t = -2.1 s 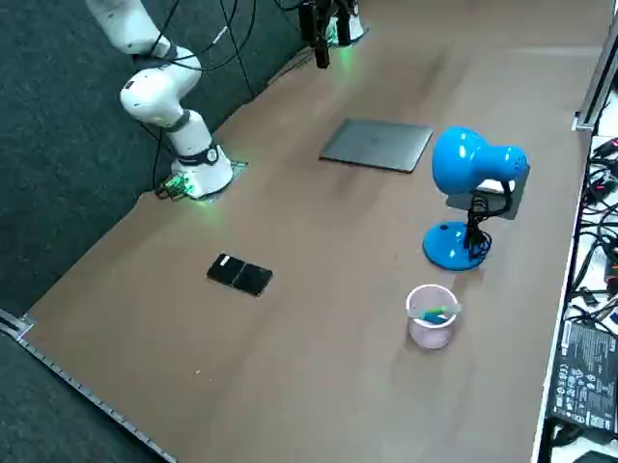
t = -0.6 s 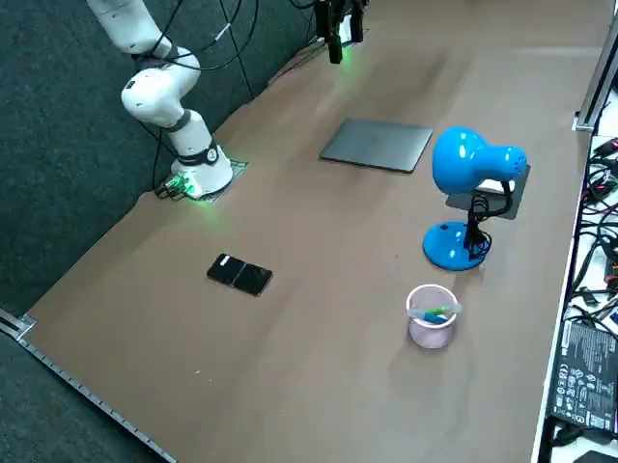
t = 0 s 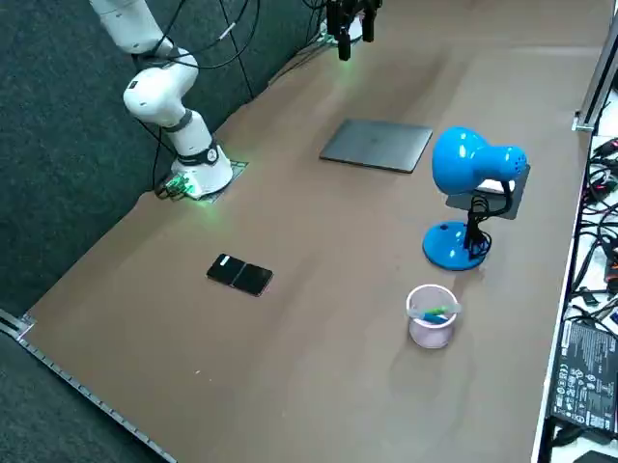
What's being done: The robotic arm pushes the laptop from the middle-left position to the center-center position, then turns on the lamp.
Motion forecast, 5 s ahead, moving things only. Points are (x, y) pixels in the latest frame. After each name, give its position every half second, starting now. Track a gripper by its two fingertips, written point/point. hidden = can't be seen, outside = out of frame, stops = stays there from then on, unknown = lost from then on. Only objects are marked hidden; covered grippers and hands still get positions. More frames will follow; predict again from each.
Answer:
closed gray laptop: (377, 145) (377, 145) (377, 145) (377, 145) (377, 145) (377, 145) (377, 145) (377, 145) (376, 146) (374, 150) (370, 155)
black two-finger gripper: (345, 60)/(368, 41) (357, 62)/(383, 48) (369, 64)/(397, 55) (380, 69)/(409, 65) (381, 87)/(408, 88) (383, 103)/(407, 106) (383, 113)/(407, 116) (380, 119)/(404, 122) (377, 122)/(400, 125) (374, 125)/(397, 128) (372, 130)/(394, 133)

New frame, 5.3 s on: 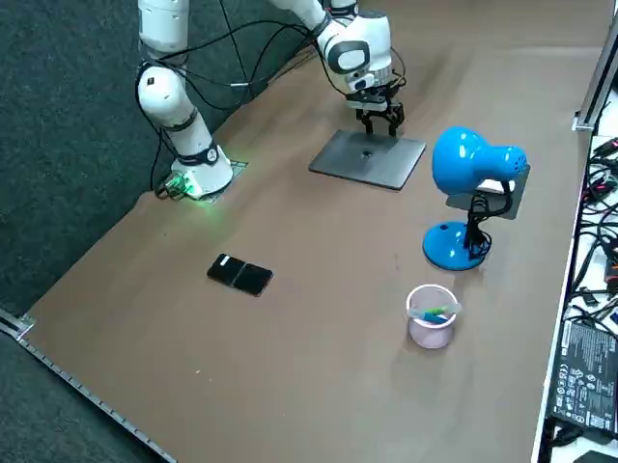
closed gray laptop: (368, 159) (363, 168) (357, 177) (352, 184) (348, 189) (346, 192) stops
black two-finger gripper: (370, 133)/(392, 136) (364, 141)/(387, 144) (358, 148)/(382, 152) (353, 155)/(377, 158) (349, 160)/(374, 163) (347, 162)/(372, 166) (346, 164)/(371, 168) (363, 151)/(388, 149) (383, 134)/(410, 127) (401, 135)/(423, 126) (416, 153)/(430, 145)

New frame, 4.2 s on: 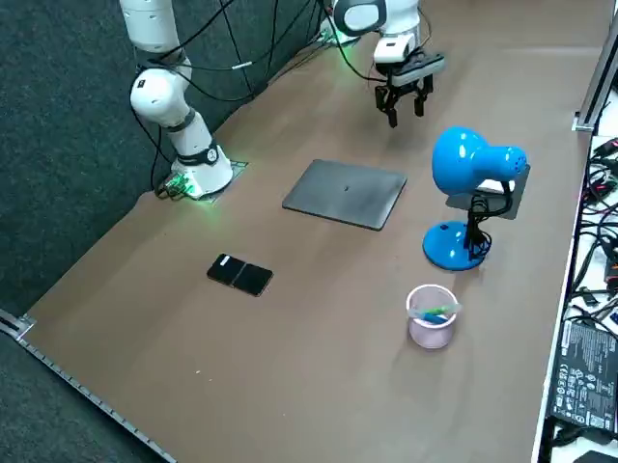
black two-finger gripper: (393, 126)/(420, 116) (409, 144)/(427, 135) (424, 163)/(433, 155) (436, 183)/(439, 177) (439, 206)/(441, 202) (440, 215)/(442, 211) (440, 223)/(442, 220) (441, 226)/(443, 223) stops

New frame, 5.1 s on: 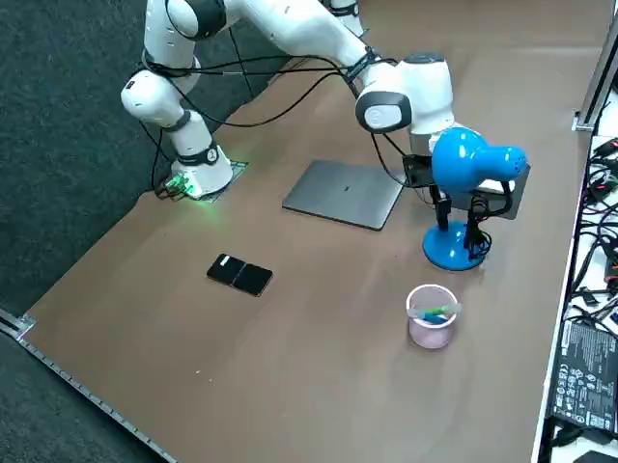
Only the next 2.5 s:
black two-finger gripper: (443, 231)/(445, 228) (451, 218)/(453, 215) (447, 186)/(449, 183) (433, 141)/(435, 138) (406, 92)/(408, 90) (357, 68)/(359, 66)

